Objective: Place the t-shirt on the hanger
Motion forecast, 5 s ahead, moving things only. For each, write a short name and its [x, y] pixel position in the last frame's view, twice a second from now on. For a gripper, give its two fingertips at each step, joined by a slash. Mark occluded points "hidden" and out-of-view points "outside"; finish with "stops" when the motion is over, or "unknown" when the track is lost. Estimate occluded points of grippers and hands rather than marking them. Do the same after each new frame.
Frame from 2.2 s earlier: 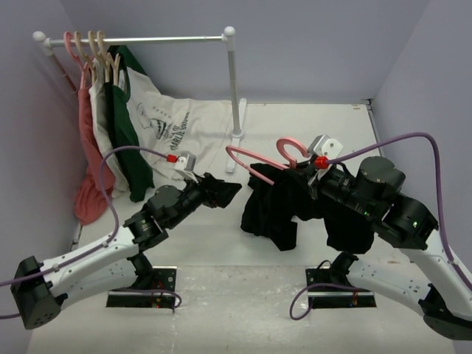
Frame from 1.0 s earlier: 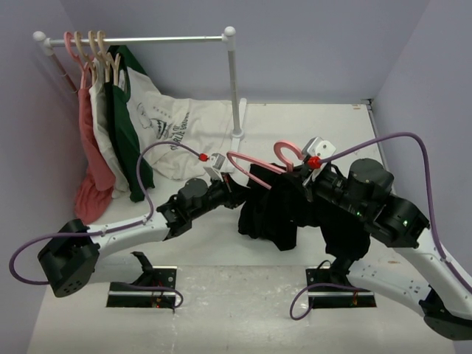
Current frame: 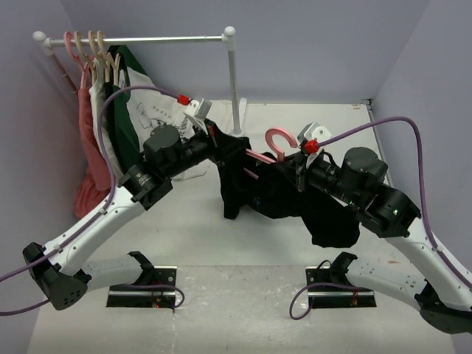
black t-shirt: [290, 192] [264, 168] [286, 205] [274, 206] [268, 195] [279, 196] [275, 196] [274, 201] [272, 202] [267, 206] [265, 208]
pink hanger: [277, 168] [294, 161] [285, 192] [281, 189] [288, 180] [297, 182] [291, 183] [289, 184] [280, 181] [272, 184] [268, 187]
robot's left gripper: [245, 141]/[245, 141] [238, 95]/[238, 95] [254, 149]/[254, 149] [264, 153]/[266, 160] [177, 112]/[205, 128] [215, 146]/[230, 156] [216, 141]/[216, 141] [202, 127]/[210, 132] [211, 110]/[226, 131] [266, 135]/[264, 155] [278, 157]/[277, 158]
robot's right gripper: [275, 161]/[276, 160] [289, 148]/[290, 147] [280, 186]/[280, 184] [266, 185]/[266, 184] [286, 169]/[287, 168] [294, 171]/[295, 170] [294, 172]/[295, 171] [287, 176]/[287, 175] [276, 173]/[277, 172] [269, 177]/[270, 176] [264, 182]/[264, 180]

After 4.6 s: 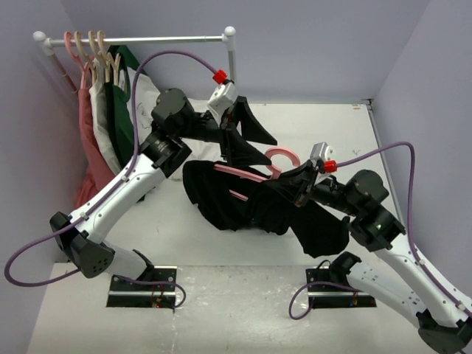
black t-shirt: [266, 206] [265, 208] [265, 209] [249, 197] [230, 186] [221, 181] [223, 175] [220, 175] [222, 174] [220, 184] [218, 186]
pink hanger: [270, 185] [268, 187] [269, 187] [247, 165] [235, 148] [229, 145] [223, 133] [216, 131] [217, 130] [222, 146] [223, 147]
robot's left gripper: [276, 142]/[271, 160] [279, 155]/[276, 163] [277, 160]/[277, 160] [253, 135]/[253, 136] [237, 116]/[237, 116] [231, 114]/[231, 114] [217, 96]/[217, 96] [208, 95]/[208, 95] [208, 97]/[209, 97] [227, 125]/[227, 125] [224, 117]/[224, 117]
robot's right gripper: [266, 179]/[267, 178] [264, 182]/[264, 180] [265, 183]/[266, 180] [282, 186]/[296, 168] [300, 182]/[319, 172] [304, 180]/[304, 180] [318, 168]/[318, 168] [317, 164]/[317, 164] [319, 156]/[319, 156] [308, 156]/[322, 151] [306, 168]/[322, 162]

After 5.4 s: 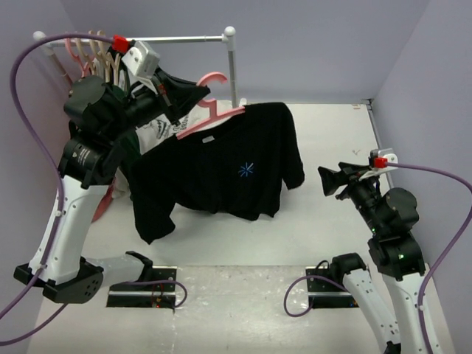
black t-shirt: [216, 169] [164, 140] [162, 170] [173, 163] [173, 150] [180, 145] stops
pink hanger: [215, 121] [118, 90] [145, 90] [163, 93] [166, 74] [167, 69] [167, 66] [169, 69] [170, 75] stops
robot's left gripper: [208, 86]/[208, 86] [74, 43]/[75, 43] [131, 45]/[131, 45] [160, 52]/[160, 52] [162, 36]/[162, 36] [154, 26]/[154, 26] [157, 25]/[157, 25] [160, 33]/[160, 33] [160, 38]/[160, 38] [156, 44]/[169, 41] [147, 97]/[171, 87]
robot's right gripper: [320, 166]/[339, 162] [321, 166]/[339, 162] [319, 165]/[338, 162] [315, 167]/[333, 163] [312, 168]/[329, 163] [311, 167]/[328, 161] [308, 168]/[325, 162] [307, 169]/[323, 163] stops

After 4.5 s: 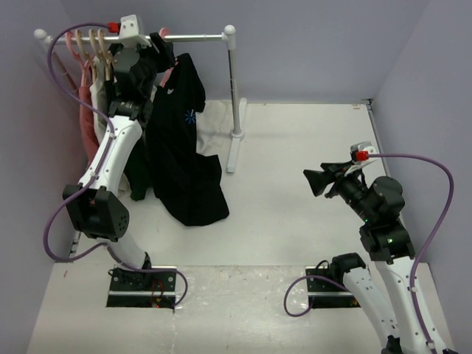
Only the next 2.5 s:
robot's left gripper: [153, 47]/[172, 44] [147, 97]/[171, 88] [138, 114]/[166, 108] [110, 162]/[142, 158] [104, 182]/[135, 175] [110, 183]/[141, 177]
robot's right gripper: [305, 170]/[321, 164] [304, 170]/[319, 164] [300, 172]/[324, 164] [336, 173]/[365, 172] [346, 181]/[376, 186] [352, 183]/[382, 189]

